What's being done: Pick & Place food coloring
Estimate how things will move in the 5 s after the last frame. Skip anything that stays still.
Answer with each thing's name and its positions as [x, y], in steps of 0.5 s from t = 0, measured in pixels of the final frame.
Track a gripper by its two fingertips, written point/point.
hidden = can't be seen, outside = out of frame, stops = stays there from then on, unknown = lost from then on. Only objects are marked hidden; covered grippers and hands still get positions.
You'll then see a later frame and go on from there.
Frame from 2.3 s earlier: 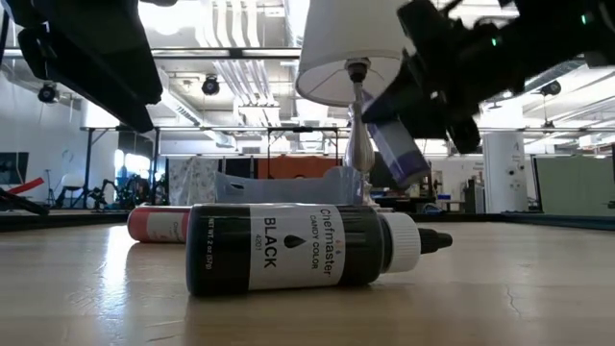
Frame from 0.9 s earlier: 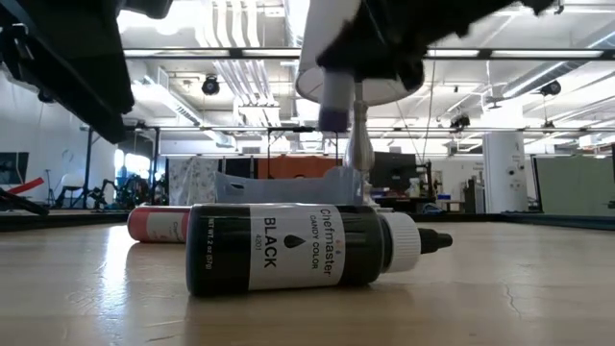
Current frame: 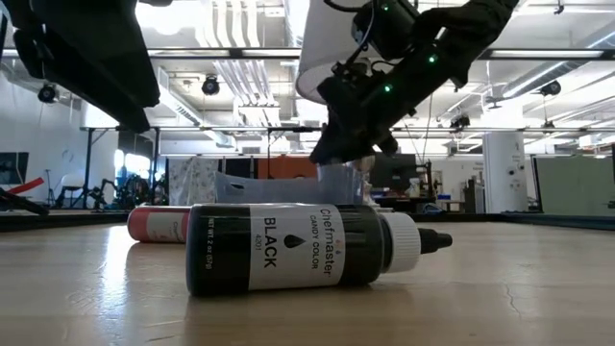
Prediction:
purple food coloring bottle: [330, 177] [318, 187] [304, 187] [300, 187] [309, 187] [319, 187] [333, 189] [338, 190] stops
translucent plastic bin: [289, 202] [289, 202] [283, 202] [275, 202] [283, 202] [292, 202] [300, 202] stops
robot's left gripper: [145, 125]/[155, 106] [146, 134]/[157, 120] [147, 134]/[157, 122] [137, 139]/[144, 129] [127, 143]/[131, 133] [122, 145]/[126, 134] [129, 145]/[135, 134] [143, 138]/[148, 125] [173, 170]/[151, 134] [177, 296]/[154, 301] [174, 290]/[156, 291]
robot's right gripper: [312, 161]/[321, 165] [299, 178]/[308, 183] [283, 174]/[294, 178] [276, 175]/[287, 180] [286, 179]/[299, 183] [295, 182]/[310, 186] [302, 159]/[321, 165] [377, 129]/[380, 130] [474, 155]/[422, 161] [438, 238]/[377, 224] [424, 278]/[380, 259]

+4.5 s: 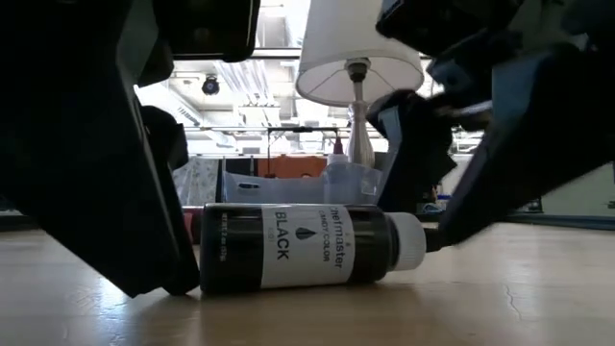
black food coloring bottle: [316, 246] [317, 246] [253, 237] [260, 232] [264, 232] [263, 232] [298, 218] [385, 185] [470, 172] [526, 187] [576, 220]
robot's left gripper: [177, 296]/[154, 301] [174, 290]/[156, 291] [65, 295]/[41, 283] [102, 236]/[113, 236] [120, 208]/[134, 205] [125, 211]/[137, 212] [92, 240]/[101, 247] [108, 239]/[126, 242] [149, 216]/[177, 211] [154, 216]/[182, 208] [157, 213]/[181, 209]
robot's right gripper: [438, 238]/[377, 224] [424, 278]/[380, 259] [377, 180]/[368, 179] [368, 155]/[359, 165] [331, 190]/[333, 205] [292, 242]/[312, 247] [309, 248]/[319, 251] [387, 166]/[384, 166] [522, 134]/[517, 136] [591, 142]/[586, 145] [536, 131]/[530, 137]

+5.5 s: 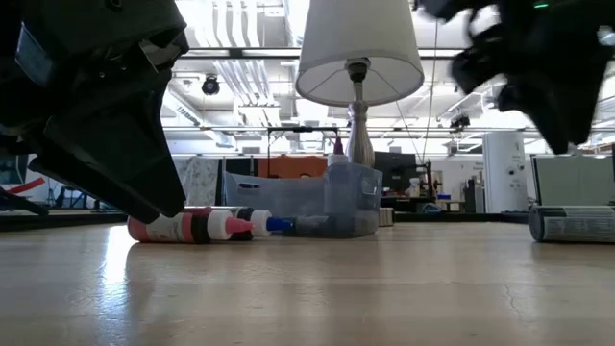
black food coloring bottle: [588, 224] [588, 224] [588, 224] [595, 169] [601, 115] hidden hidden hidden hidden hidden hidden
robot's left gripper: [155, 215]/[180, 210] [149, 219]/[171, 216] [138, 227]/[159, 225] [131, 223]/[151, 219] [135, 219]/[157, 214] [154, 205]/[177, 198] [154, 202]/[174, 200] [152, 203]/[172, 201] [151, 199]/[170, 196] [153, 191]/[175, 182] [159, 187]/[183, 175]
robot's right gripper: [586, 144]/[567, 152] outside outside [562, 133]/[578, 149] outside outside outside outside outside outside outside

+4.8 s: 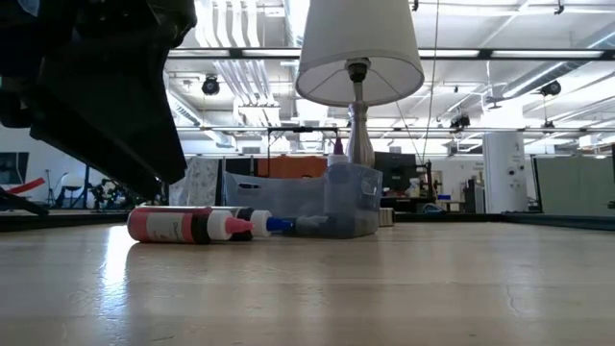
black food coloring bottle: hidden hidden hidden hidden [483, 102] [315, 104] [283, 163] [285, 190] [292, 192] stops
robot's left gripper: [156, 189]/[180, 179] [156, 182]/[181, 167] [159, 177]/[184, 160] [159, 177]/[184, 161] [156, 178]/[186, 159] [131, 173]/[164, 147] [86, 152]/[121, 119] [73, 168]/[106, 143] [67, 171]/[100, 148] [111, 157]/[138, 147] [202, 166]/[206, 165]
robot's right gripper: outside outside outside outside [470, 61]/[467, 71] [316, 74]/[320, 81] [278, 140]/[283, 143] [285, 173]/[290, 175] [289, 173]/[296, 176] [292, 134]/[302, 141] [378, 92]/[373, 107]

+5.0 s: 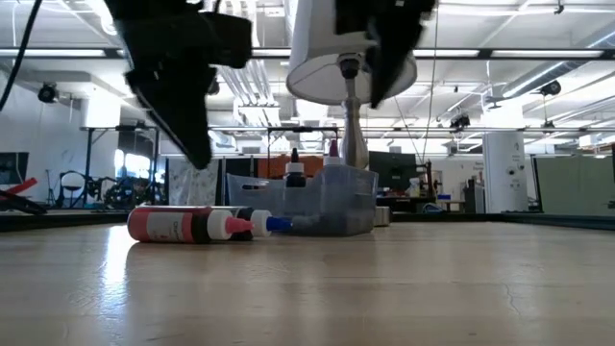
pink food coloring bottle: [186, 225] [186, 225] [181, 225] [169, 225] [170, 224] [178, 216] [194, 193] [216, 160] [239, 138] [256, 162] [273, 185]
robot's left gripper: [202, 166]/[206, 165] [225, 185]/[212, 191] [229, 209]/[214, 214] [202, 238]/[180, 249] [201, 237]/[180, 246] [209, 225]/[188, 233] [230, 183]/[220, 184] [229, 144]/[237, 140] [246, 126]/[255, 124] [279, 140]/[287, 140] [282, 175]/[290, 176]
robot's right gripper: [378, 92]/[373, 107] [420, 74]/[420, 92] [431, 110]/[439, 128] [427, 115]/[438, 133] [419, 114]/[432, 131] [417, 116]/[432, 132] [418, 118]/[432, 133] [419, 119]/[431, 133] [426, 124]/[436, 136] [428, 128]/[439, 139] [433, 137]/[446, 148]

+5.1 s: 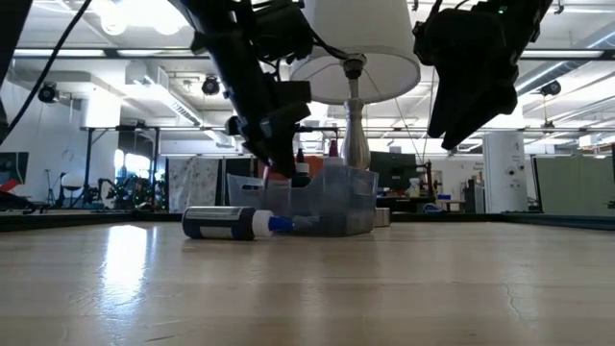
blue food coloring bottle: [234, 223] [234, 223] [234, 223] [234, 223] [234, 223] [234, 223] [217, 223] [212, 223] [202, 224] [192, 211] [231, 126]
robot's left gripper: [284, 175]/[291, 176] [287, 174]/[295, 176] [279, 181]/[287, 182] [271, 173]/[282, 174] [267, 112]/[263, 103] [284, 183]/[276, 191] [263, 219]/[254, 232] [241, 221]/[227, 235] [240, 227]/[222, 239] [224, 231]/[214, 238] [267, 75]/[274, 69]
robot's right gripper: [433, 138]/[446, 148] [434, 140]/[447, 150] [435, 142]/[448, 152] [435, 142]/[448, 152] [437, 143]/[449, 153] [438, 144]/[450, 154] [440, 145]/[452, 155] [440, 145]/[453, 156] [436, 145]/[452, 155] [434, 145]/[450, 154] [405, 124]/[422, 140]

